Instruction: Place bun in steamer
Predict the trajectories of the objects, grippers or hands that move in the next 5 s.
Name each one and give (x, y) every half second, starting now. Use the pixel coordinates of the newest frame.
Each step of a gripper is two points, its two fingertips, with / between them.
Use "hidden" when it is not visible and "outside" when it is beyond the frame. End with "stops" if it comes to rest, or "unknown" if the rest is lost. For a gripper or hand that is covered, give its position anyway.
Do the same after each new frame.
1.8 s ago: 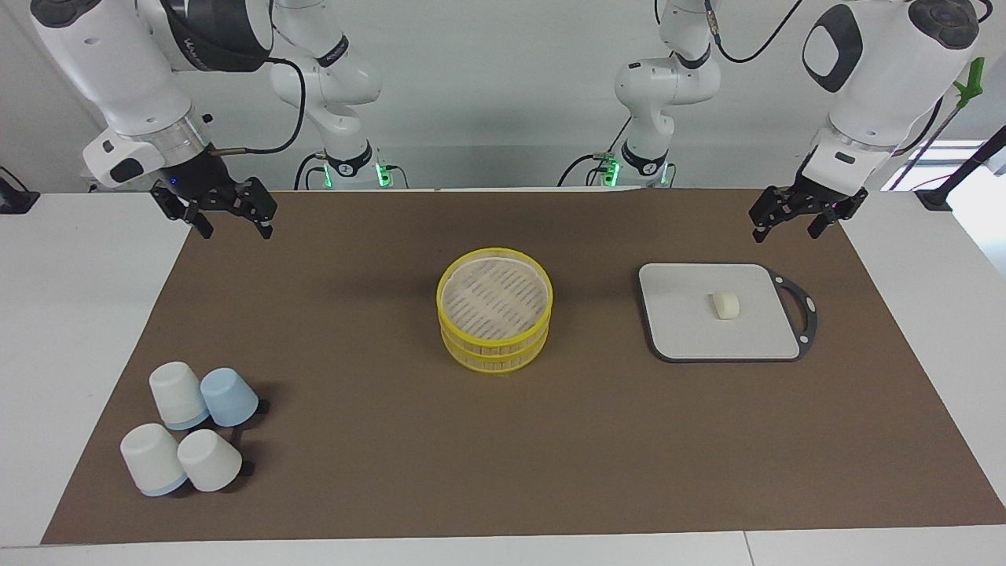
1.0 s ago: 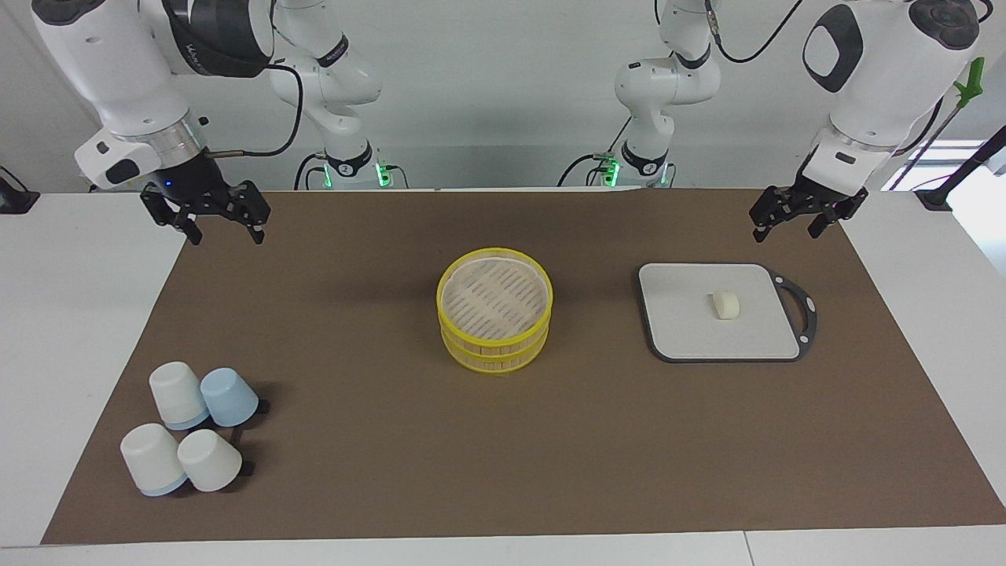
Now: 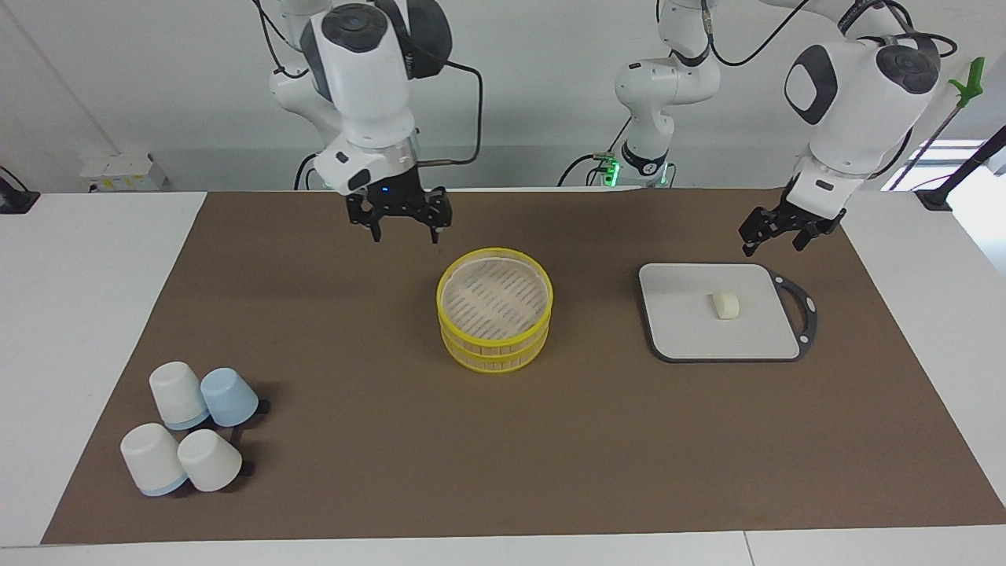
yellow-rimmed steamer lid: (495, 300) (495, 300) (495, 300) (495, 300) (495, 300) (493, 299) (480, 283) (374, 291) (297, 304) (232, 321) (217, 325)
small white bun: (725, 305) (725, 305) (725, 305) (725, 305) (725, 305) (726, 306) (729, 307) (734, 308) (701, 303) (599, 294) (513, 302)
robot's left gripper: (748, 254)/(795, 248) (731, 279)/(773, 273) (724, 294)/(763, 288) (721, 302)/(759, 295) (714, 303)/(751, 297) (709, 307)/(745, 301) (717, 307)/(733, 305) (720, 308)/(734, 306) (688, 303)/(703, 298) (576, 294)/(592, 289) (489, 303)/(506, 298)
robot's right gripper: (384, 240)/(437, 242) (471, 267)/(520, 276) (520, 284)/(568, 290) (523, 288)/(567, 292) (527, 288)/(566, 291) (544, 294)/(552, 295) (538, 282)/(543, 283) (449, 282)/(454, 282) (362, 290)/(368, 290) (292, 303)/(297, 302) (291, 302)/(297, 302)

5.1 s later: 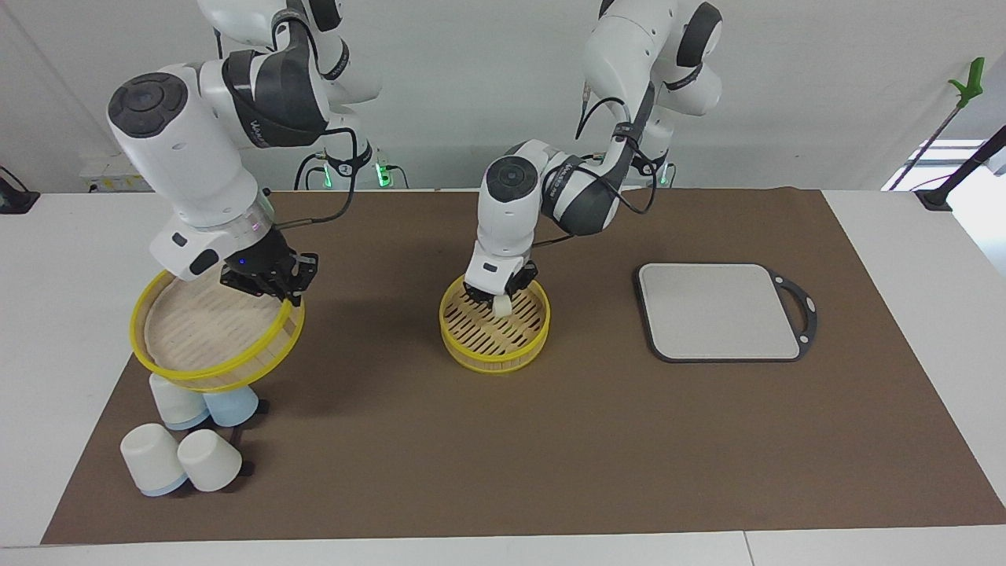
yellow-rimmed steamer lid: (217, 325) (218, 325) (226, 323) (229, 322) (274, 314) (354, 299) (460, 297) (487, 298) stops
robot's left gripper: (489, 307)/(505, 301) (491, 319)/(508, 313) (487, 324)/(507, 317) (482, 325)/(521, 311) (574, 310)/(612, 287) (715, 292)/(751, 269) (759, 262)/(800, 245) (755, 241)/(797, 228) (753, 232)/(797, 222) stops
robot's right gripper: (291, 302)/(296, 302) (291, 302)/(297, 302) (298, 306)/(303, 306) (302, 305)/(307, 305) (305, 306)/(311, 305) (417, 292)/(422, 292) (521, 302)/(526, 302) (547, 311)/(552, 311) (546, 314)/(550, 315) (548, 305)/(552, 306) (550, 306)/(554, 307)

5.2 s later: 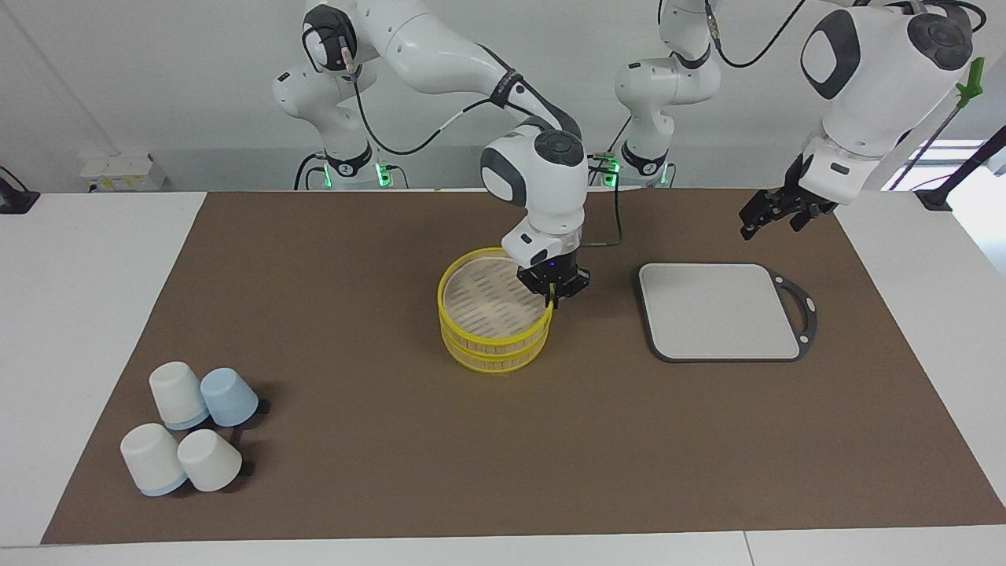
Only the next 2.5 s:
robot's right gripper: (548, 306)/(556, 307) (509, 288)/(555, 291) (360, 266)/(417, 260) (255, 237)/(313, 234) (218, 233)/(274, 232) (210, 231)/(266, 231)

